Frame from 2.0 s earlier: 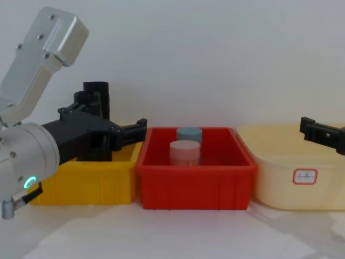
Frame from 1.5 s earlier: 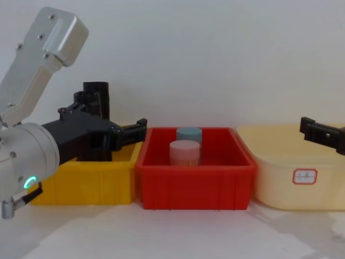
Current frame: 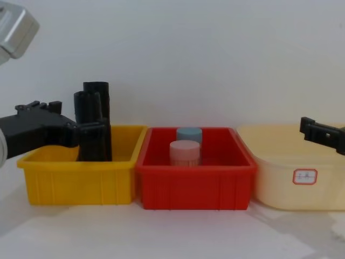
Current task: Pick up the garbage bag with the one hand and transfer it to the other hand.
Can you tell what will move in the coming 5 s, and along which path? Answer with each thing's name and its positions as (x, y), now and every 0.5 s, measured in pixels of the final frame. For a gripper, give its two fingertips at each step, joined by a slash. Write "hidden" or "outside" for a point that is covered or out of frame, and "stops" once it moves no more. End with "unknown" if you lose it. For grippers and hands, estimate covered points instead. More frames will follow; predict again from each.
black garbage bag roll: (90, 140) (90, 140) (90, 140) (90, 140) (90, 140) (90, 139) (94, 122) (106, 83) (130, 53) (160, 46) (181, 48)
robot's left gripper: (61, 105)/(104, 122) (53, 107)/(95, 119) (59, 110)/(100, 121) (66, 108)/(105, 119) (75, 102)/(111, 112) (86, 102)/(106, 108) (91, 89)/(107, 93) (105, 40)/(119, 43) (129, 7)/(143, 9) outside outside/(200, 1)
robot's right gripper: (303, 123)/outside (303, 123)/outside (303, 123)/outside (303, 123)/outside (303, 124)/outside (303, 124)/outside (296, 122)/(344, 113) (281, 114)/(322, 99) (268, 113)/(301, 94) (268, 111)/(302, 91) (256, 113)/(291, 93)

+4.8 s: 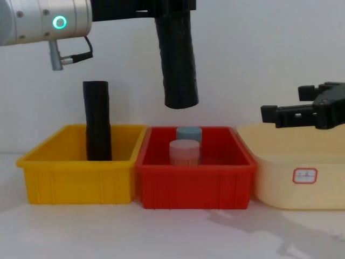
black garbage bag roll: (176, 47) (188, 50) (200, 52) (207, 53) (208, 54) (207, 55) (210, 55) (213, 56) (213, 59) stops
robot's left gripper: outside (194, 3)/(209, 4) (203, 5)/(218, 6) (208, 5)/(223, 6) (209, 5)/(225, 6) (206, 9)/(222, 9) (210, 7)/(225, 7) (216, 9)/(232, 9) (220, 14)/(236, 14) (221, 15)/(237, 15) (222, 15)/(238, 15)
robot's right gripper: (263, 113)/(298, 92) (245, 109)/(280, 89) (225, 96)/(261, 79) (202, 94)/(239, 79) (193, 93)/(230, 81) (199, 92)/(236, 82) (191, 92)/(228, 83) (180, 84)/(217, 76) (179, 78)/(213, 70) (185, 74)/(205, 70) (185, 74)/(205, 70)

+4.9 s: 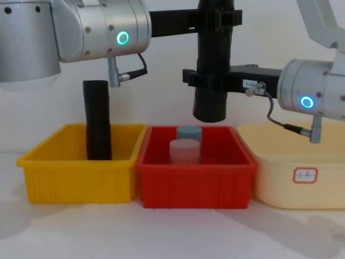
black garbage bag roll: (213, 59) (225, 61) (237, 62) (254, 62) (286, 58) (306, 66) (308, 72) (308, 89) (286, 159) (292, 159) (291, 160)
robot's left gripper: (222, 15)/(238, 15) (218, 16)/(245, 16) (208, 12)/(251, 10) outside outside (116, 18)/(157, 17) (80, 63)/(121, 66) (67, 86)/(108, 90) (63, 92)/(105, 96) stops
robot's right gripper: (185, 74)/(205, 70) (187, 75)/(207, 71) (200, 80)/(219, 75) (228, 77)/(247, 72) (265, 74)/(284, 67) (283, 87)/(301, 78) (284, 89)/(302, 79) (287, 85)/(310, 73) (285, 86)/(318, 69) (282, 88)/(314, 71) (251, 106)/(278, 87)

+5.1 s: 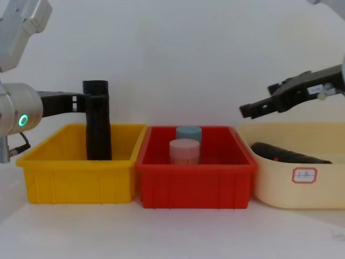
pink-lidded toothpick jar: (184, 166) (184, 166) (184, 166) (184, 166) (184, 166) (184, 166) (185, 165) (186, 164) (187, 160) (191, 147) (211, 96)
robot's right gripper: (242, 112)/(268, 91) (199, 129)/(221, 109) (177, 129)/(199, 111) (182, 132)/(205, 113) (180, 138)/(203, 120) (172, 139)/(196, 124) (171, 146)/(195, 132) (174, 158)/(197, 144) (177, 160)/(193, 150) (178, 147)/(193, 138) (198, 85)/(216, 79)

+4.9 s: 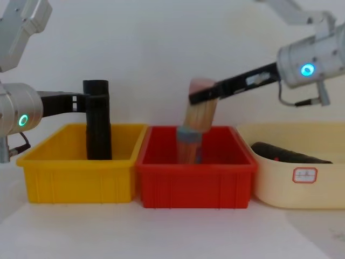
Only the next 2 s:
pink-lidded toothpick jar: (201, 105) (251, 57) (306, 141) (295, 174) (292, 174)
robot's right gripper: (190, 100)/(208, 94) (241, 51)/(262, 46) (295, 71)/(322, 64) (314, 82)/outside (299, 81)/(335, 73)

